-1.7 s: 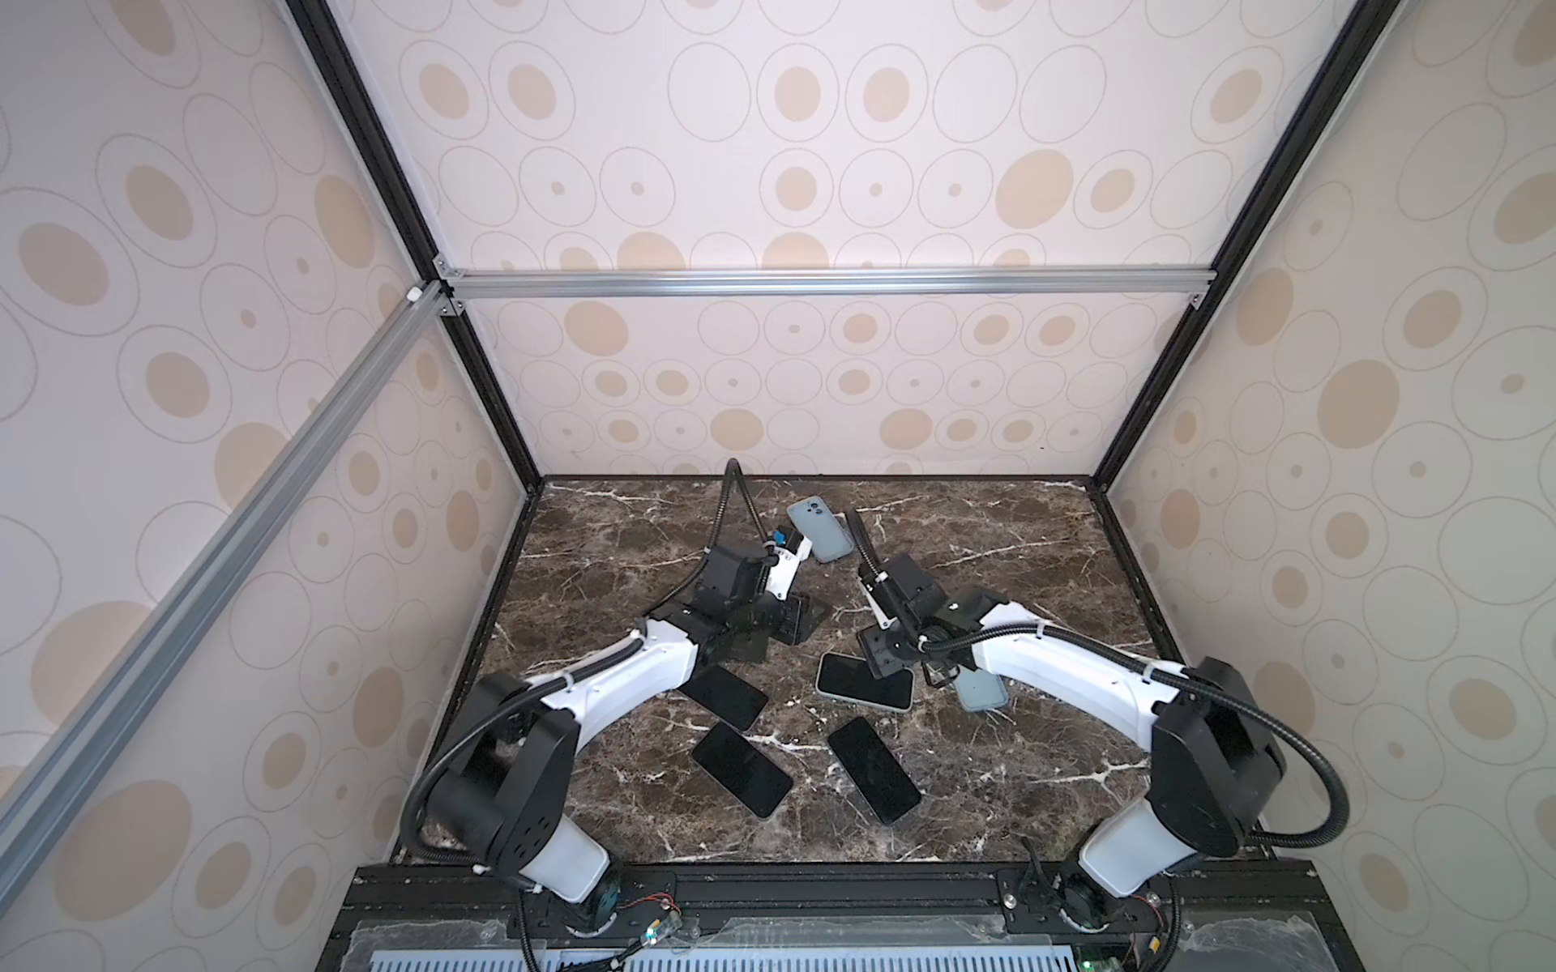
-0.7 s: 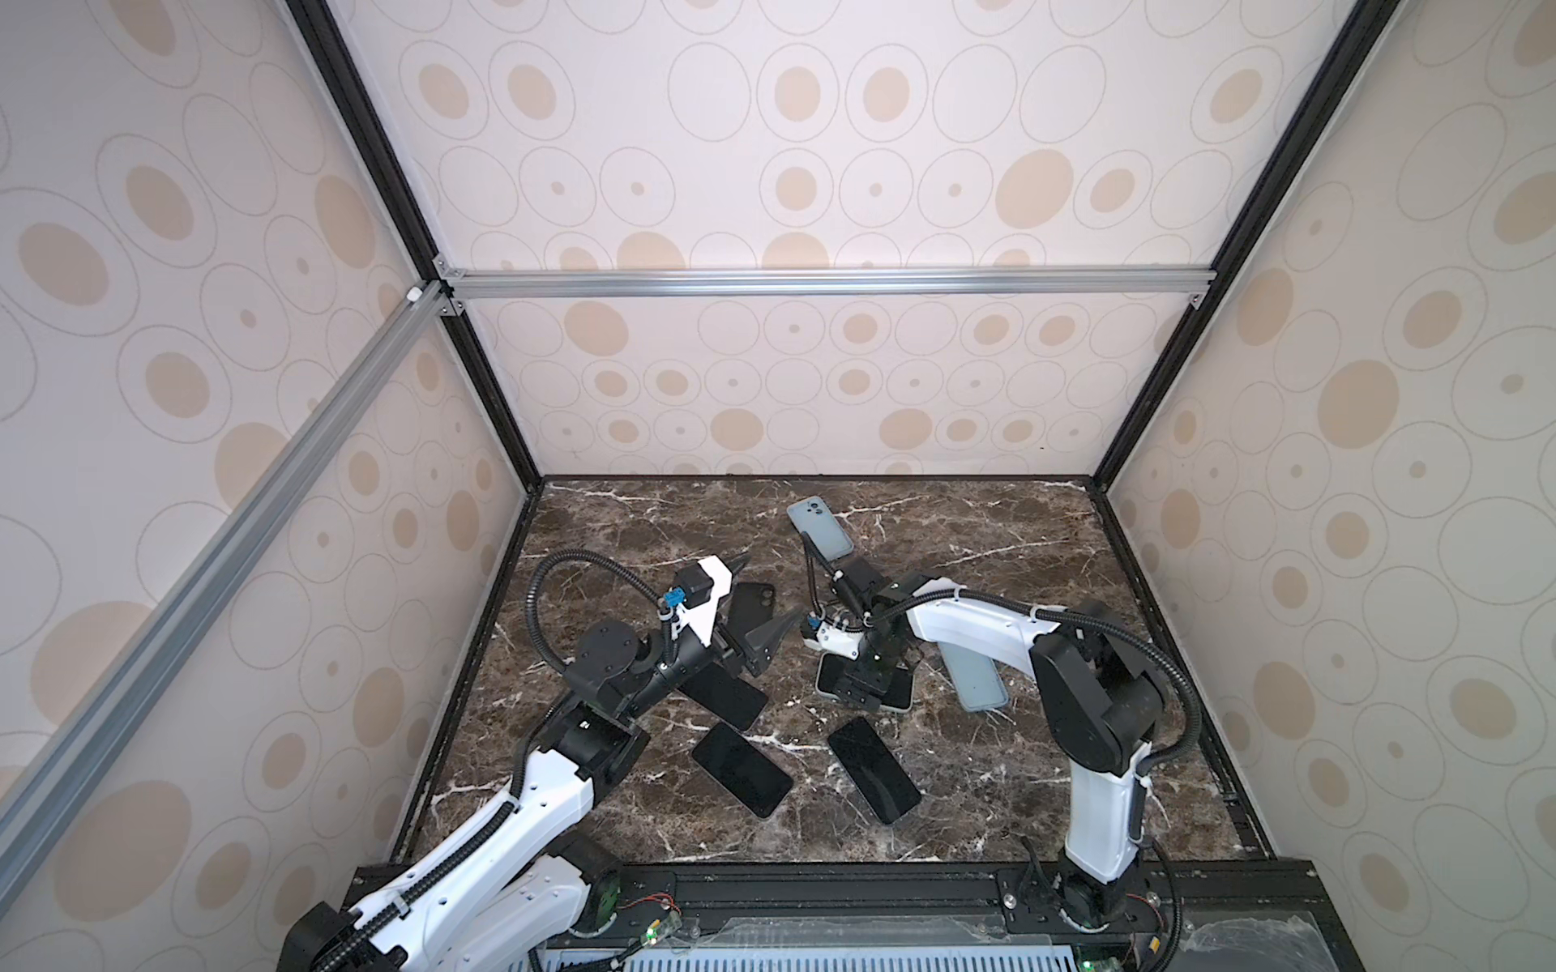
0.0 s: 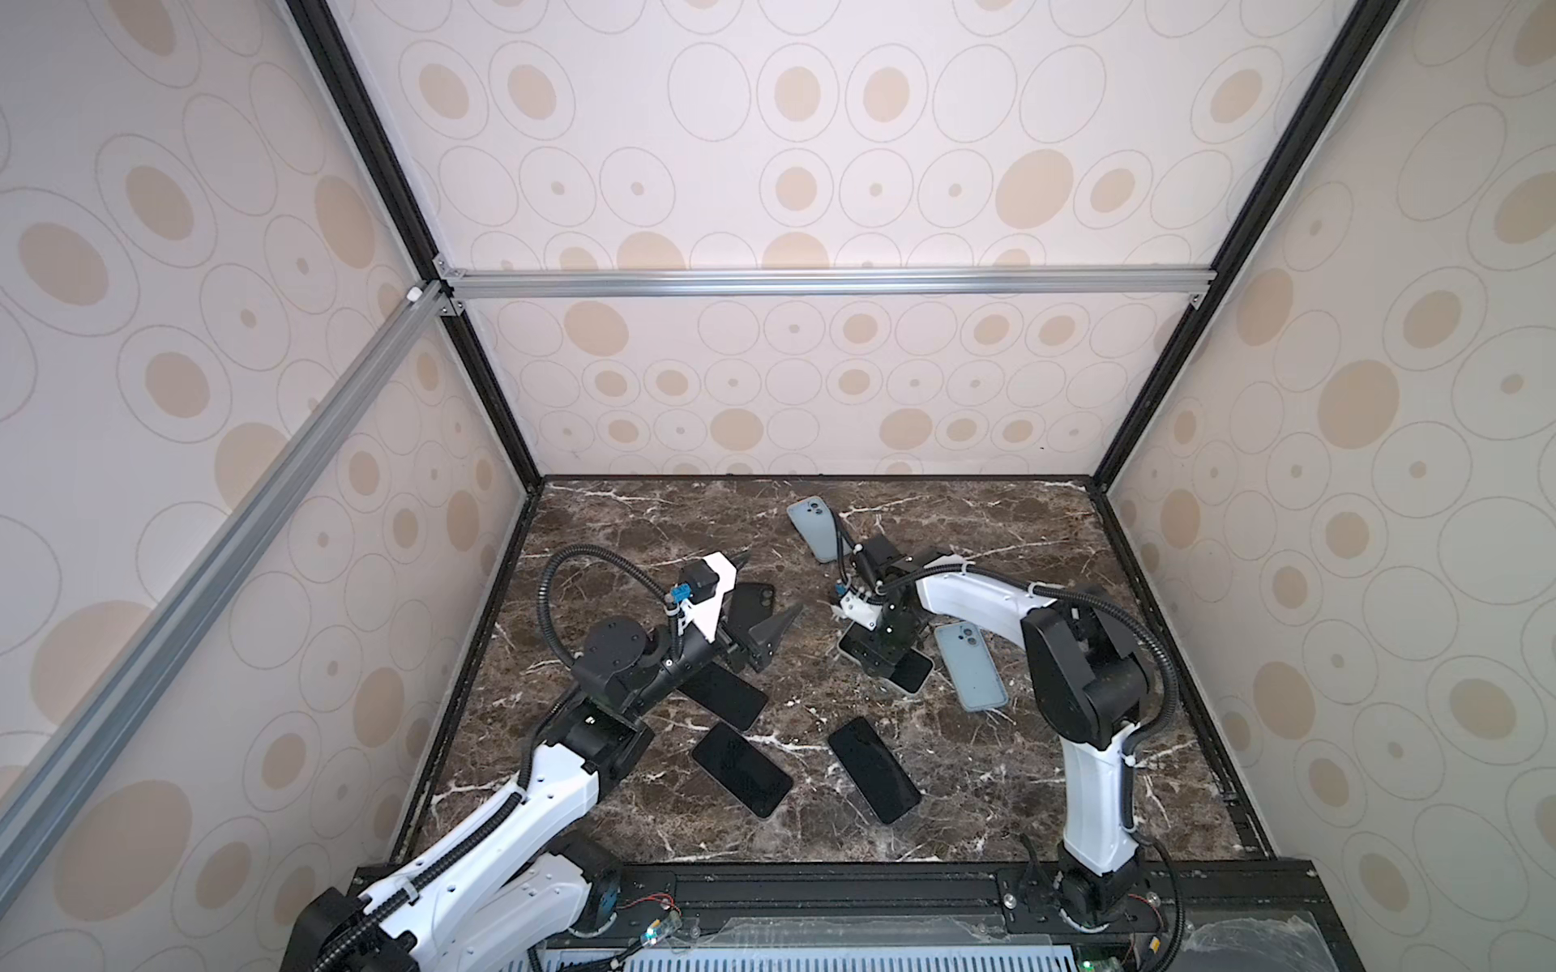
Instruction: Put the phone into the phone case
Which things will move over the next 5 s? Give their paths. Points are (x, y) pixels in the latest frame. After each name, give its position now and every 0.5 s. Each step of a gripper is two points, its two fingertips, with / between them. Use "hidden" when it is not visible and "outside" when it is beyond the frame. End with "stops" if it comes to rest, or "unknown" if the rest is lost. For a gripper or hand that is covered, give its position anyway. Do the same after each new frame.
phone with pale case rim: (885, 659) (903, 590) (930, 556) stops
robot's left gripper: (753, 556)/(798, 601) (751, 555)/(796, 596) (753, 558)/(797, 596) (753, 560)/(797, 598) (752, 550)/(796, 580) (785, 570)/(824, 589) (751, 590)/(795, 607) (753, 597)/(796, 614) stops
robot's right gripper: (866, 666)/(890, 635) (882, 582)/(917, 571) (911, 546)/(948, 546) (916, 540)/(963, 543) (933, 511)/(985, 511) (890, 670)/(933, 664) (841, 747)/(893, 723) (852, 778)/(906, 753) (846, 796)/(898, 769) (845, 800)/(893, 773) (848, 799)/(887, 778)

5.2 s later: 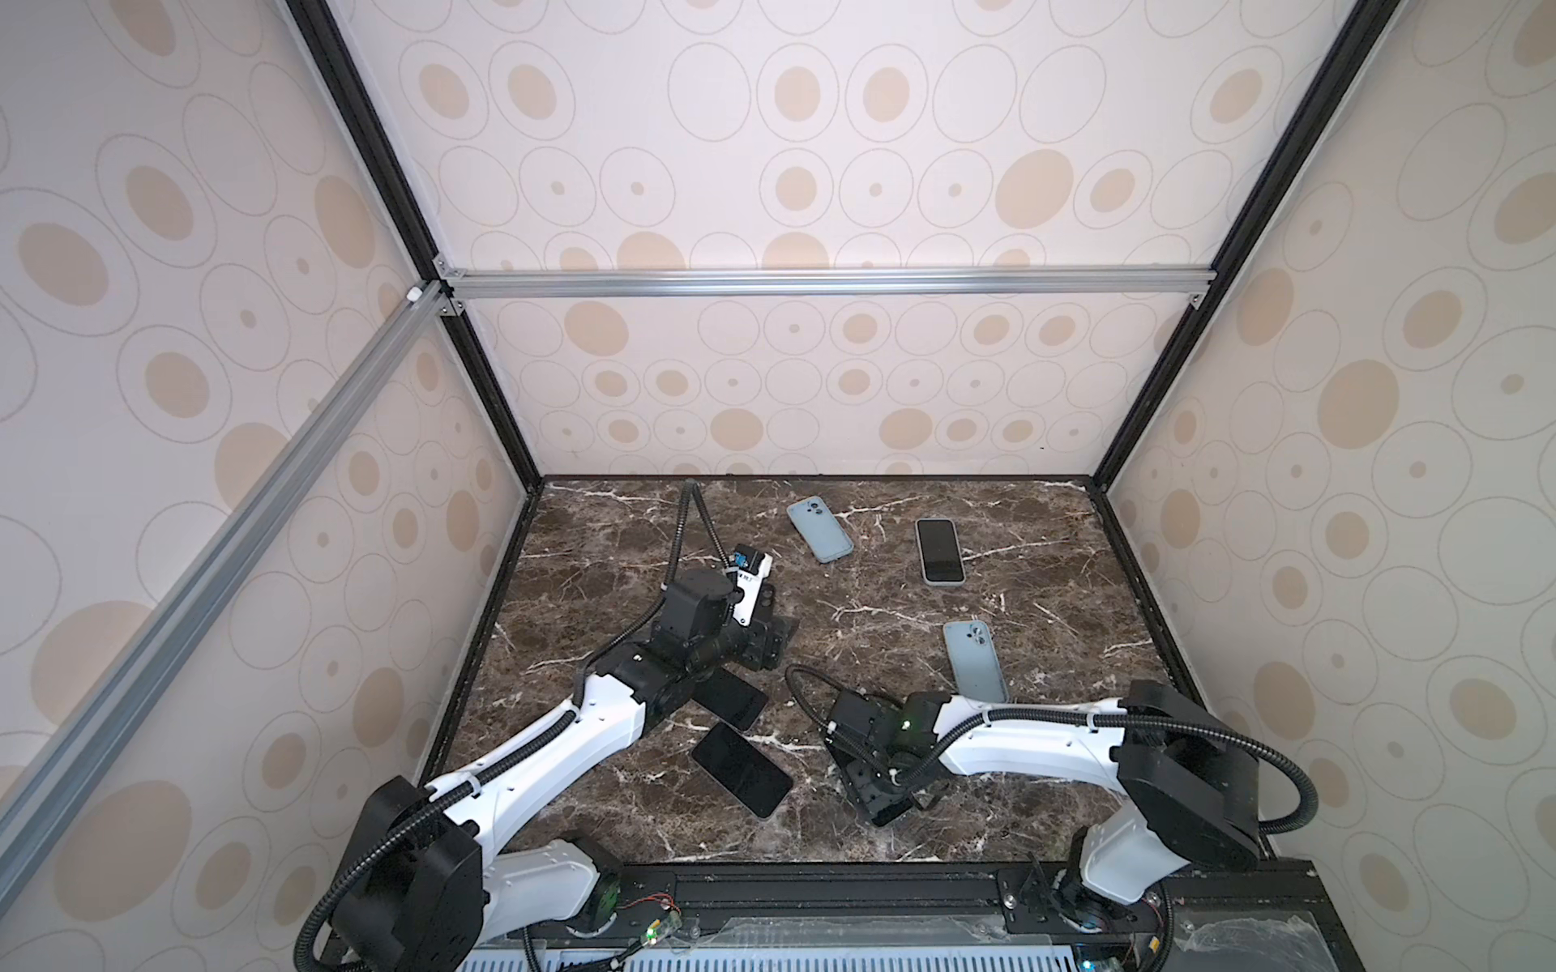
black smartphone: (870, 773) (884, 758) (869, 728) (863, 722) (863, 722) (863, 625) (866, 554) (864, 568) (861, 577) (878, 573) (979, 558)
robot's left gripper: (757, 606)/(800, 622) (783, 636)/(820, 652) (818, 675)/(844, 684) (836, 691)/(846, 693) (845, 694)/(846, 694) (836, 615)/(837, 616) (817, 554)/(817, 557) (805, 568)/(804, 571) (806, 575)/(804, 578) (809, 565)/(804, 582) (817, 514)/(839, 528)
robot's right gripper: (848, 797)/(887, 775) (865, 772)/(904, 750) (858, 752)/(896, 726) (848, 745)/(885, 718) (848, 744)/(884, 717) (852, 660)/(908, 630) (919, 606)/(945, 576) (871, 614)/(878, 582) (887, 603)/(889, 585) (892, 595)/(892, 591) (994, 574)/(997, 573)

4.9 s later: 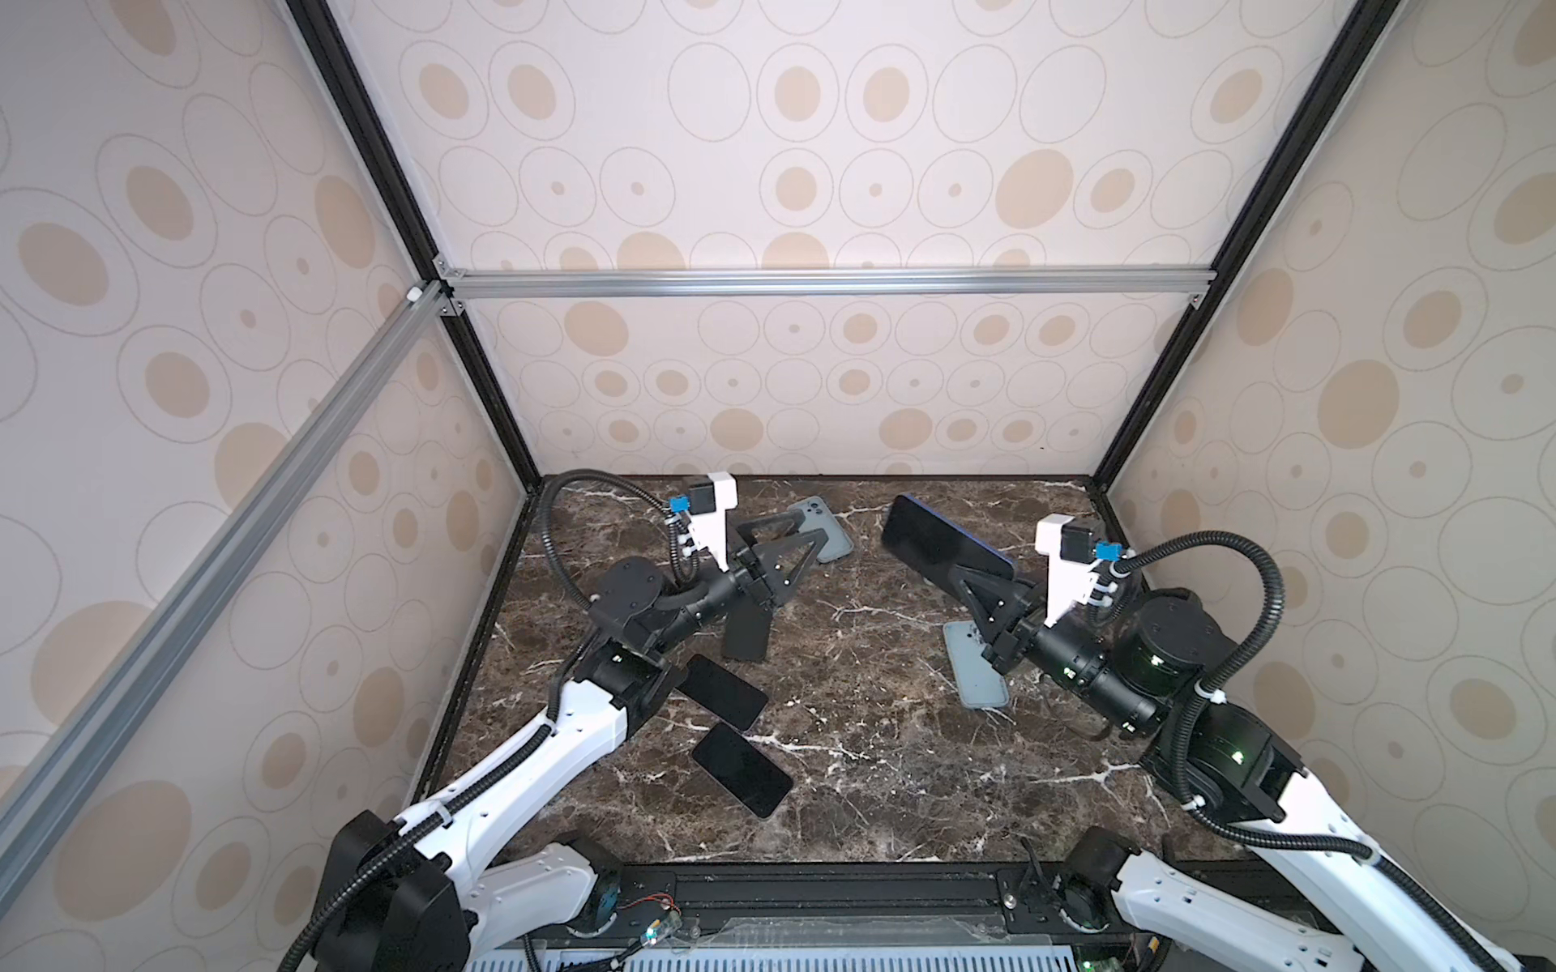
black smartphone: (948, 552) (1101, 583) (1107, 581) (1103, 580) (1090, 576) (1055, 576) (1021, 589) (1013, 595) (992, 595) (950, 652) (932, 692)
light blue phone case: (975, 663) (975, 663) (975, 663) (974, 662) (952, 673) (918, 700) (908, 711) (905, 708) (871, 701) (873, 708) (880, 711)
robot's left gripper: (806, 518)/(824, 535) (902, 543)/(931, 557) (949, 588)/(972, 604) (939, 607)/(960, 623) (901, 622)/(924, 636) (841, 685)/(869, 694) (870, 659)/(888, 667) (871, 673)/(872, 673) (823, 679)/(825, 680) (828, 702)/(840, 700) (836, 716)/(847, 714)
robot's right gripper: (967, 570)/(969, 568) (1108, 605)/(1112, 605) (1139, 606)/(1144, 606) (1108, 596)/(1113, 596) (1104, 595)/(1109, 595) (1068, 590)/(1072, 589) (1015, 607)/(1019, 606) (1019, 606)/(1023, 606) (999, 603)/(1003, 602) (944, 643)/(947, 642) (929, 704)/(932, 704)

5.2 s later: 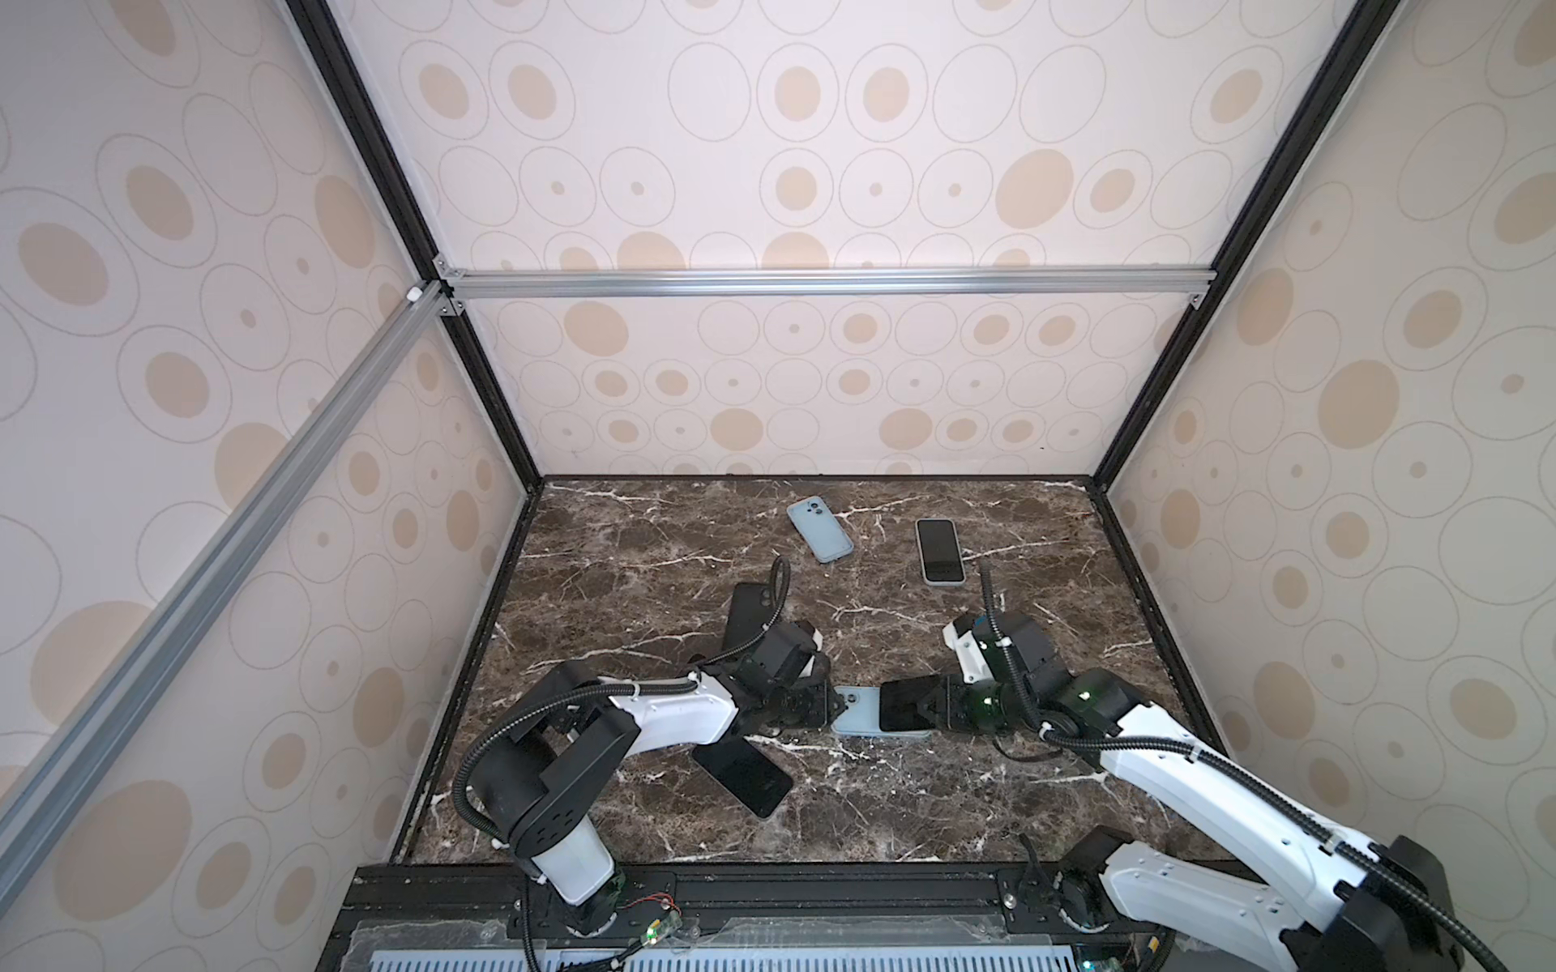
black smartphone: (929, 702) (907, 697) (900, 700) (886, 700) (878, 703) stops
robot's right gripper: (919, 703)/(922, 704) (898, 698)/(900, 699) (897, 700)/(899, 701) (887, 702)/(889, 703) (883, 705)/(884, 706) (885, 710)/(897, 717) (899, 705)/(920, 713) (913, 714)/(935, 720) (919, 730)/(926, 733) stops

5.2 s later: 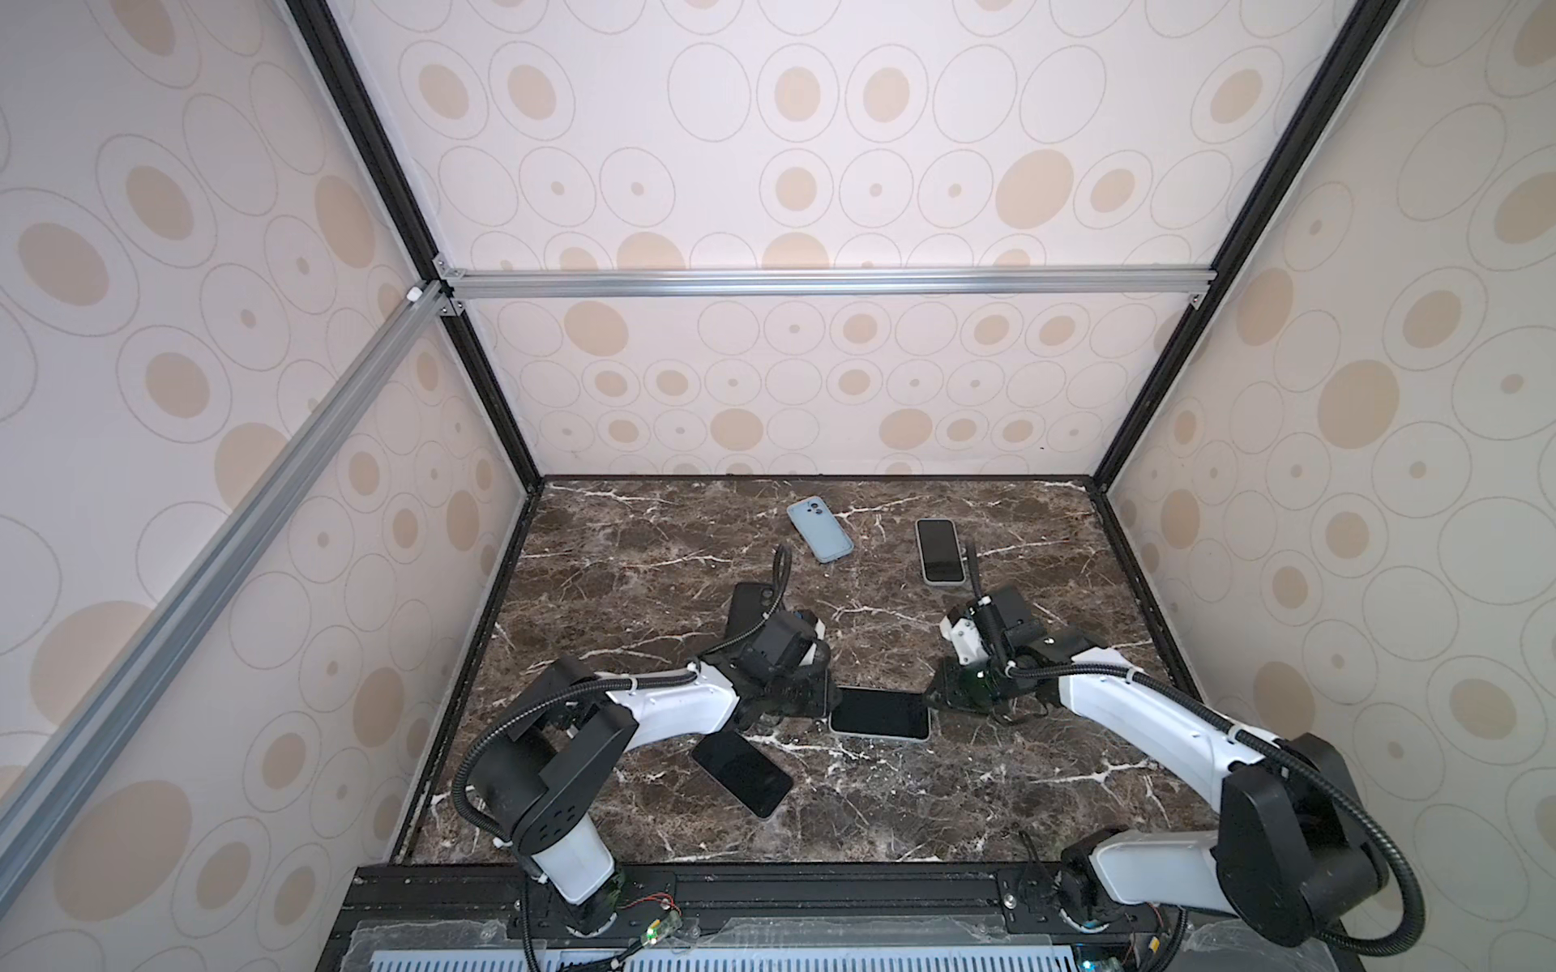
robot's left gripper: (832, 697)/(842, 696) (833, 657)/(846, 658) (828, 695)/(839, 696) stops

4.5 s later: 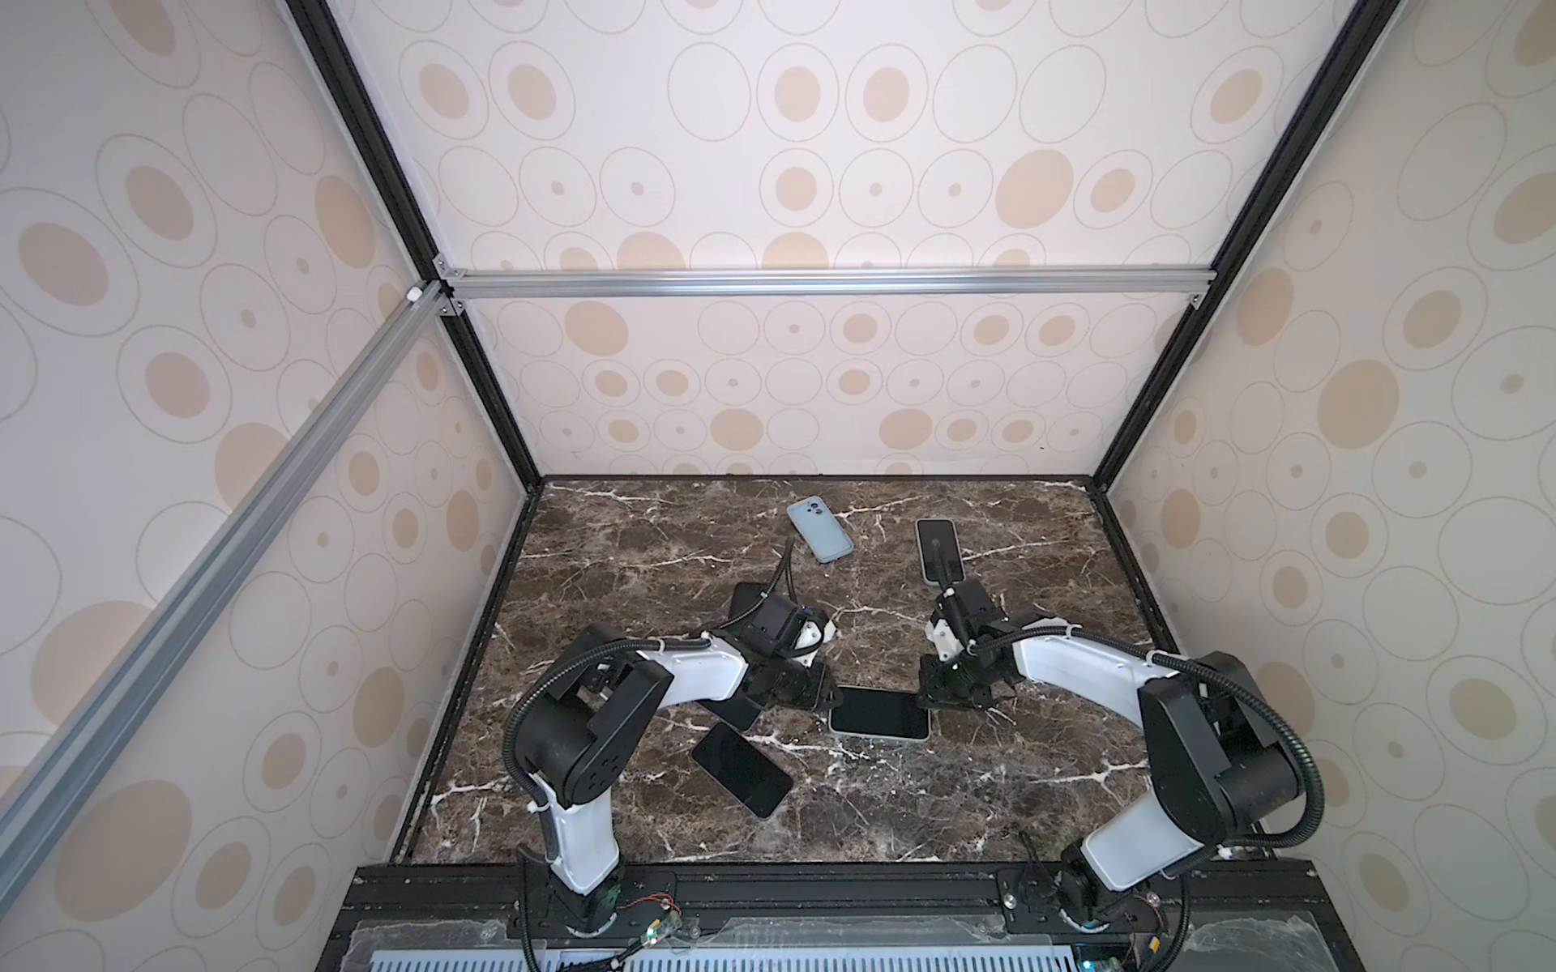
black smartphone: (880, 712) (880, 712) (880, 712) (880, 712) (880, 712) (880, 712) (880, 712) (880, 712) (882, 708) (926, 694) (980, 678)
light blue phone case: (880, 714) (880, 714) (880, 714) (880, 714) (880, 714) (880, 714) (880, 714) (880, 714) (882, 711) (926, 697) (980, 680)
robot's left gripper: (834, 700)/(843, 701) (834, 700)/(843, 701) (834, 700)/(844, 701) (834, 700)/(844, 701) (832, 687)/(841, 688) (815, 620)/(828, 623) (755, 565)/(782, 575) (753, 564)/(781, 576) stops
robot's right gripper: (916, 698)/(926, 699) (920, 699)/(926, 700) (922, 702)/(925, 702) (919, 703)/(923, 703) (909, 701)/(921, 698) (875, 683)/(920, 651) (867, 715)/(896, 666) (867, 737)/(890, 687) (866, 726)/(890, 684) (893, 701)/(925, 676) (957, 678)/(999, 672)

